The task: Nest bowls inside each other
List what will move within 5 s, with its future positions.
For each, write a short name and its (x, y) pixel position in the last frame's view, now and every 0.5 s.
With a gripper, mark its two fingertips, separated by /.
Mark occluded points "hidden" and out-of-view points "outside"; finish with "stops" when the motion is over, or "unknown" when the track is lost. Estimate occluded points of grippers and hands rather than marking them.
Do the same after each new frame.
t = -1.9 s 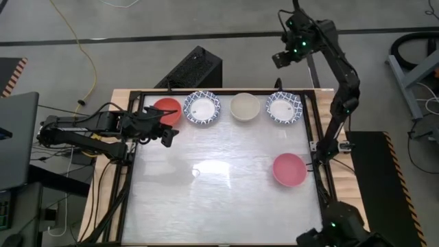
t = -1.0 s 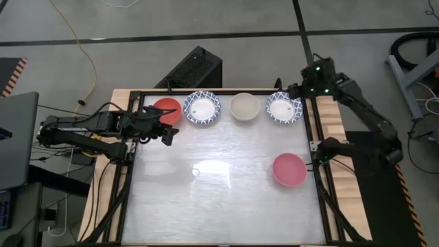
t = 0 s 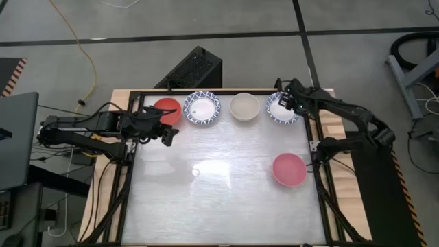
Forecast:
blue patterned paper bowl: (284, 108) (284, 108) (284, 108) (284, 108) (284, 108) (284, 108) (283, 107) (284, 100) (285, 91) (283, 85) (273, 82)
robot's right gripper: (288, 107)/(295, 110) (298, 111)/(304, 116) (292, 113)/(297, 119) (289, 117)/(293, 123) (287, 117)/(291, 124) (284, 117)/(286, 123) (284, 119)/(284, 120) (282, 114)/(282, 115) (286, 104)/(287, 104) (285, 98)/(285, 98) (278, 94)/(278, 95)

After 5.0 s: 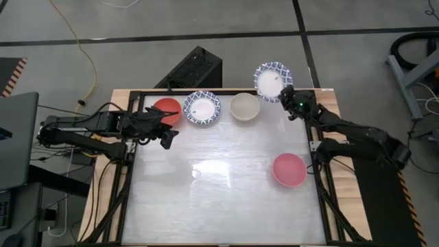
blue patterned paper bowl: (273, 82) (257, 80) (240, 78) (226, 77) (216, 78) (213, 80) (211, 83) (210, 86) (205, 82) (198, 85) (199, 92)
robot's right gripper: (278, 94)/(278, 95) (263, 91)/(263, 91) (249, 85)/(249, 85) (237, 82)/(237, 82) (228, 82)/(228, 82) (225, 86)/(225, 86) (224, 92)/(224, 92) (224, 91)/(224, 91) (218, 86)/(218, 86) (213, 86)/(213, 86) (213, 92)/(213, 92)

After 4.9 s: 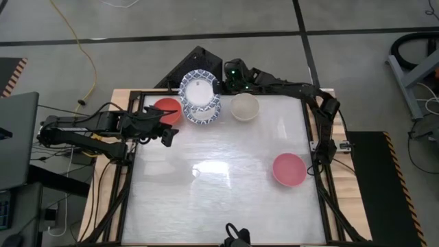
blue patterned paper bowl: (200, 91) (197, 98) (200, 99) (202, 101) (205, 99) (204, 96) (201, 100) (200, 104) (202, 106) stops
robot's right gripper: (214, 90)/(214, 90) (210, 97)/(210, 97) (213, 97)/(213, 97) (214, 99)/(214, 99) (217, 96)/(218, 96) (216, 92)/(216, 92) (214, 97)/(214, 97) (211, 96)/(211, 96) (213, 100)/(213, 100) stops

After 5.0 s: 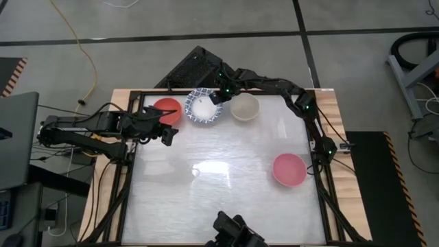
robot's right gripper: (215, 101)/(215, 101) (217, 104)/(217, 104) (214, 104)/(217, 103) (212, 103)/(217, 100) (213, 100)/(218, 97) (214, 95)/(218, 90) (239, 74)/(244, 69) (252, 87)/(258, 82) (250, 99)/(255, 94) (250, 104)/(254, 100) (250, 109)/(250, 109)

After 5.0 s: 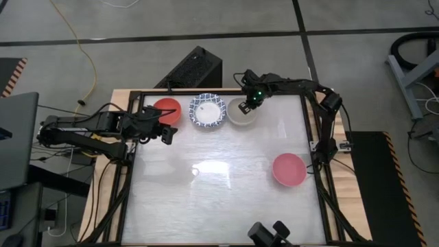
beige bowl: (242, 112) (242, 107) (240, 102) (234, 100) (226, 101) (216, 101) (208, 101) (207, 104) (207, 106) stops
robot's right gripper: (250, 109)/(250, 109) (252, 103)/(252, 103) (246, 97)/(246, 97) (241, 96)/(241, 96) (233, 95)/(233, 95) (222, 95)/(222, 95) (215, 97)/(215, 97) (213, 96)/(213, 96) (213, 100)/(213, 100) (212, 99)/(212, 99) (212, 104)/(213, 104)

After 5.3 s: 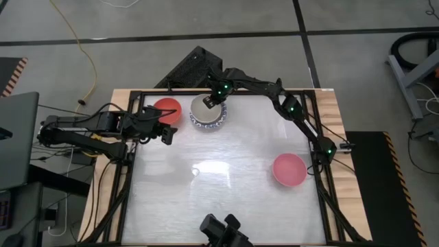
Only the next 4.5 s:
robot's right gripper: (212, 104)/(213, 104) (214, 104)/(214, 104) (216, 102)/(217, 102) (216, 102)/(216, 102) (215, 104)/(216, 103) (215, 104)/(216, 104) (213, 106)/(217, 103) (212, 105)/(217, 100) (213, 95)/(218, 90) (233, 84)/(238, 77)

